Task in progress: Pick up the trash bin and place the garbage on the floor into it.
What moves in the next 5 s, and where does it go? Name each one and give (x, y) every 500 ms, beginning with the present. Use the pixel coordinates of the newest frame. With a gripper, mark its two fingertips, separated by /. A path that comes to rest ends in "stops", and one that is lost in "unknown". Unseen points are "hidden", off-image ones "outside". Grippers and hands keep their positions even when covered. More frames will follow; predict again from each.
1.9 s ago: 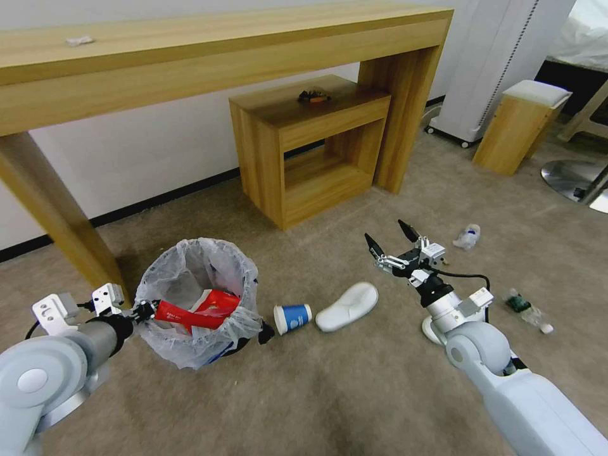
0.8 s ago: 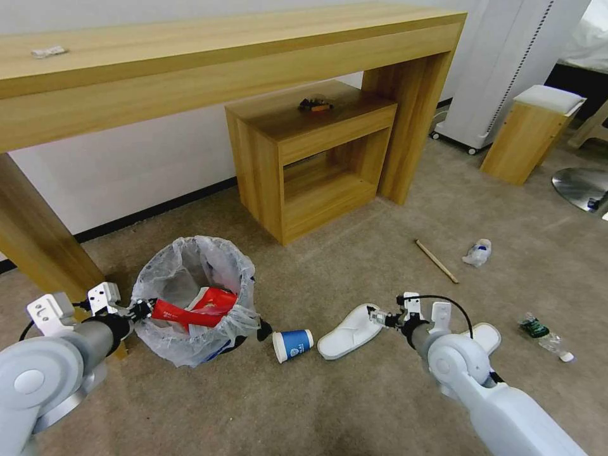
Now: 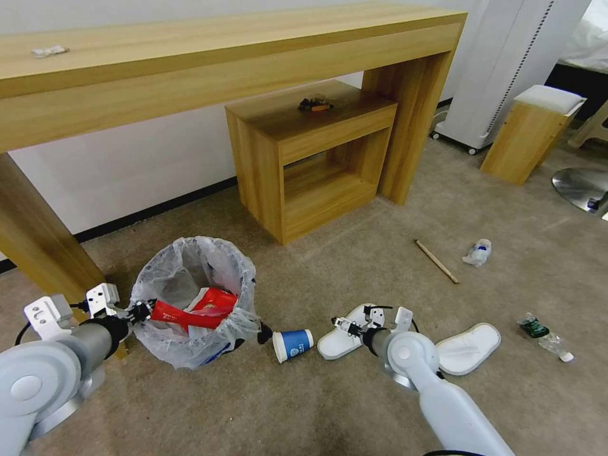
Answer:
white slipper: (351, 333) (351, 333) (351, 333) (351, 333) (351, 333) (351, 333) (351, 333) (351, 333) (351, 333) (351, 331) (345, 289)
robot's right gripper: (361, 332)/(333, 319) (371, 331)/(343, 317) (374, 328)/(347, 315) (368, 326)/(347, 316) (372, 323)/(363, 319) (378, 326)/(360, 319) (381, 330)/(356, 321) (373, 327)/(351, 320) (369, 329)/(356, 325) (368, 327)/(362, 325) (367, 307)/(367, 307)

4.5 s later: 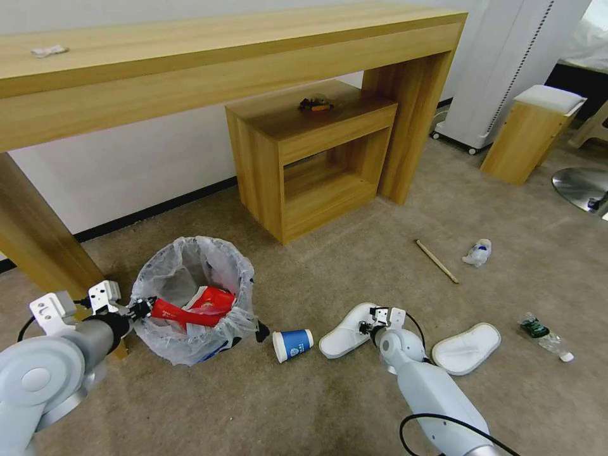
trash bin with white liner: (194, 300) (201, 304) (209, 308) (217, 313) (233, 314) (239, 311) (237, 308) (234, 307) (237, 306) (225, 302) (204, 296)
white slipper: (351, 331) (345, 289) (339, 248) (333, 207) (248, 207) (208, 221) (213, 230) (221, 239) (226, 274) (220, 286) (201, 289)
robot's left gripper: (154, 300)/(154, 300) (157, 298)/(157, 298) (162, 302)/(162, 302) (178, 309)/(178, 308) (194, 309)/(194, 309) (204, 307)/(204, 307) (200, 305)/(200, 304) (195, 304)/(196, 304) (200, 302)/(200, 302) (198, 300)/(198, 300) (160, 294)/(160, 294)
robot's right gripper: (368, 327)/(362, 325) (367, 307)/(367, 307) (375, 261)/(374, 261) (347, 200)/(347, 200) (258, 188)/(258, 188) (216, 213)/(216, 213) (230, 224)/(229, 224) (230, 227)/(230, 227) (232, 226)/(226, 244) (241, 219)/(226, 261) (290, 190)/(264, 221)

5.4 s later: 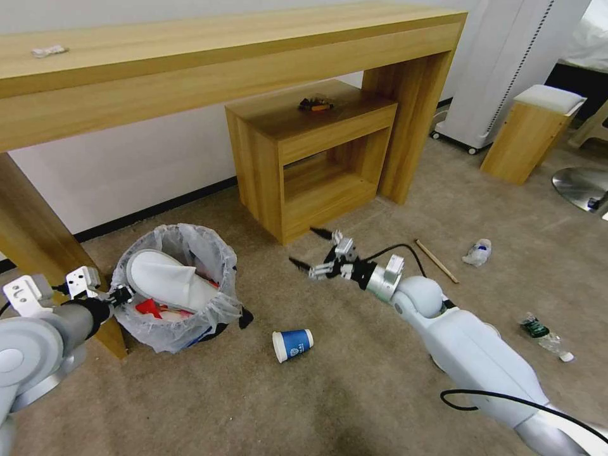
blue paper cup: (293, 345) (293, 345) (293, 345) (293, 345) (291, 340) (288, 333) (287, 330) (286, 328) (286, 327) (286, 328) (289, 306)
robot's right gripper: (312, 227)/(291, 256) (294, 278)/(282, 310) (291, 311)/(288, 345) (303, 329)/(305, 361) (311, 318)/(308, 349) (310, 307)/(302, 336) (302, 304)/(293, 333) (298, 308)/(290, 338) (290, 312)/(283, 338) (289, 328)/(288, 336) (299, 327)/(299, 327)

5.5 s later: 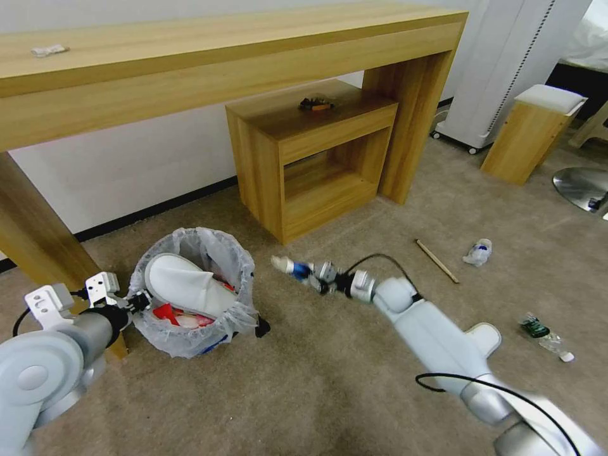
trash bin with white liner: (193, 292) (207, 299) (219, 292) (219, 283) (219, 281) (219, 280) (216, 282) (213, 286) (212, 289) stops
white slipper: (191, 286) (205, 294) (216, 286) (216, 276) (218, 275) (216, 273) (212, 276) (208, 281) (206, 284) stops
blue paper cup: (294, 269) (271, 189) (218, 185) (218, 220) (222, 219) (239, 281) (239, 297) (235, 301) (234, 304) stops
white slipper: (466, 349) (466, 349) (466, 349) (466, 349) (466, 349) (466, 349) (466, 349) (466, 349) (465, 348) (465, 348) (428, 329)
robot's left gripper: (154, 291)/(155, 291) (169, 296)/(169, 296) (180, 288)/(181, 288) (181, 278)/(181, 278) (182, 277)/(182, 277) (179, 276)/(179, 276) (177, 276)/(177, 276) (174, 281)/(174, 281) (173, 284)/(173, 284) (171, 287)/(171, 287) (172, 289)/(172, 289)
robot's right gripper: (295, 269)/(295, 269) (275, 192)/(275, 192) (223, 195)/(223, 195) (224, 225)/(224, 225) (237, 216)/(231, 231) (246, 203)/(230, 241) (253, 194)/(233, 237) (401, 144)/(361, 164) (477, 172)/(430, 184) (497, 174)/(447, 185) (502, 176)/(452, 188)

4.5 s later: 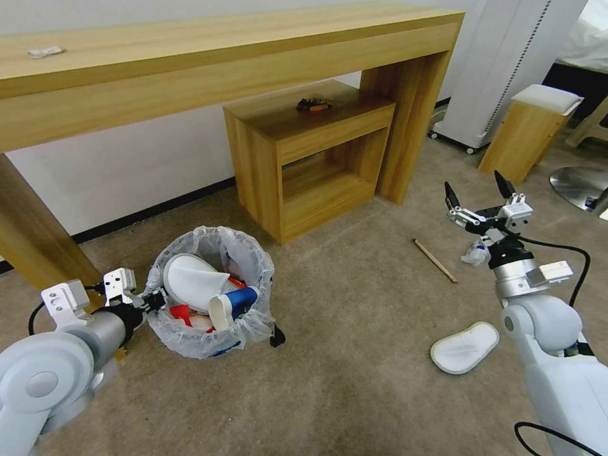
trash bin with white liner: (210, 292) (211, 293) (209, 293) (205, 288) (202, 283) (202, 281) stops
white slipper: (204, 287) (206, 288) (204, 288) (200, 284) (196, 280) (196, 277) (195, 276) stops
blue paper cup: (233, 307) (234, 308) (232, 308) (228, 302) (224, 298) stops
white slipper: (465, 348) (428, 329) (380, 310) (338, 300) (338, 305) (341, 330) (344, 363) (347, 395) (350, 421) stops
robot's left gripper: (171, 287)/(171, 287) (172, 289)/(172, 289) (170, 288)/(170, 288) (167, 285)/(167, 285) (162, 280)/(162, 280) stops
robot's right gripper: (497, 174)/(447, 185) (502, 176)/(452, 188) (501, 177)/(450, 189) (491, 179)/(443, 190) (487, 182)/(439, 192) (486, 183)/(439, 194) (485, 183)/(438, 194) (465, 218)/(422, 227) (441, 300)/(402, 299) (390, 360)/(354, 351) (378, 402)/(343, 392)

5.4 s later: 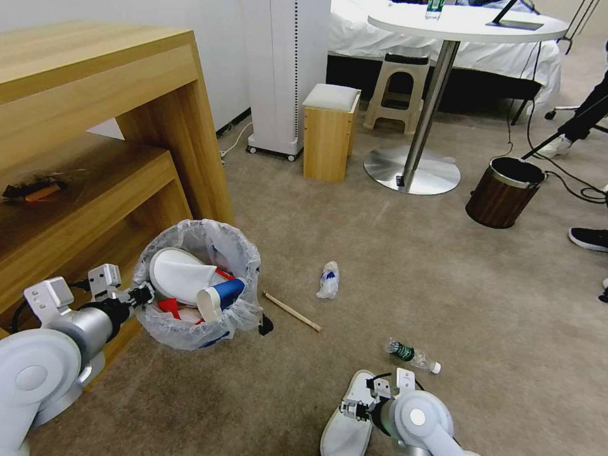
trash bin with white liner: (198, 284) (196, 283) (195, 282) (194, 280) (195, 281) (211, 293) (238, 316) (259, 325) (261, 321) (266, 320) (272, 324)
white slipper: (190, 279) (188, 279) (188, 278) (187, 276) (187, 277) (204, 289) (232, 311) (252, 318) (253, 315) (257, 314) (261, 317)
blue paper cup: (219, 298) (218, 297) (217, 296) (217, 295) (217, 295) (232, 308) (258, 333) (276, 343) (279, 339) (284, 338) (287, 344)
white slipper: (350, 421) (350, 421) (347, 421) (348, 423) (355, 412) (382, 280) (352, 214) (304, 232) (290, 257) (286, 268) (277, 267)
robot's left gripper: (157, 282)/(158, 281) (156, 281)/(156, 281) (156, 280)/(156, 280) (155, 279)/(155, 279) (155, 278)/(155, 278) (167, 287)/(167, 287) (199, 309)/(199, 309) (221, 316)/(221, 316) (221, 313)/(221, 313) (227, 310)/(227, 310) (234, 310)/(234, 310)
robot's right gripper: (378, 418)/(342, 407) (371, 421)/(336, 409) (369, 427)/(342, 417) (357, 427)/(349, 425) (357, 424)/(357, 423) (383, 297)/(383, 297) (350, 224)/(350, 224) (306, 248)/(306, 248) (296, 272)/(296, 272) (295, 279)/(295, 280) (285, 281)/(285, 281)

